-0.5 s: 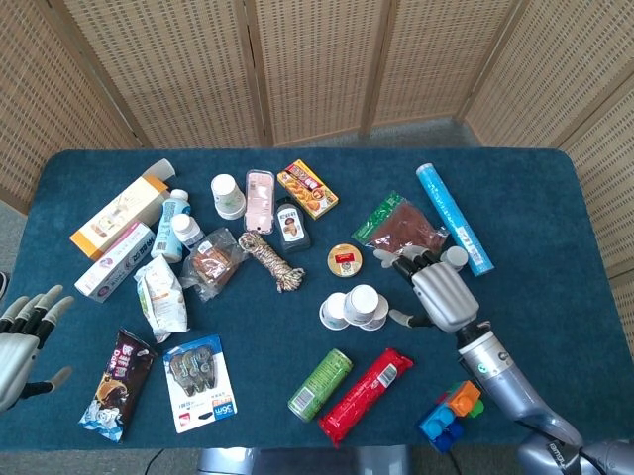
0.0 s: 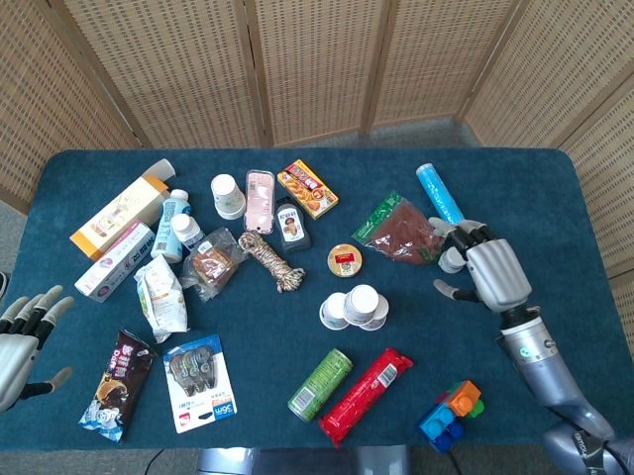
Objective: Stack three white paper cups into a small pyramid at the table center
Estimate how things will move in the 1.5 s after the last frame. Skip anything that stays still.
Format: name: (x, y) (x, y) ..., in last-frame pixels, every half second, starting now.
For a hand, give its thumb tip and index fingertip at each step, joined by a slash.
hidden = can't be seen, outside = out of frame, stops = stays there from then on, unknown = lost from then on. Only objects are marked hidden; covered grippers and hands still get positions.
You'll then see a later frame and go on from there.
left robot hand: (69, 369)/(72, 299) (68, 371)/(70, 300) (64, 372)/(64, 300) (61, 373)/(59, 301)
right robot hand: (435, 282)/(430, 220) (496, 288)/(513, 221) (529, 311)/(557, 245) (535, 327)/(561, 260)

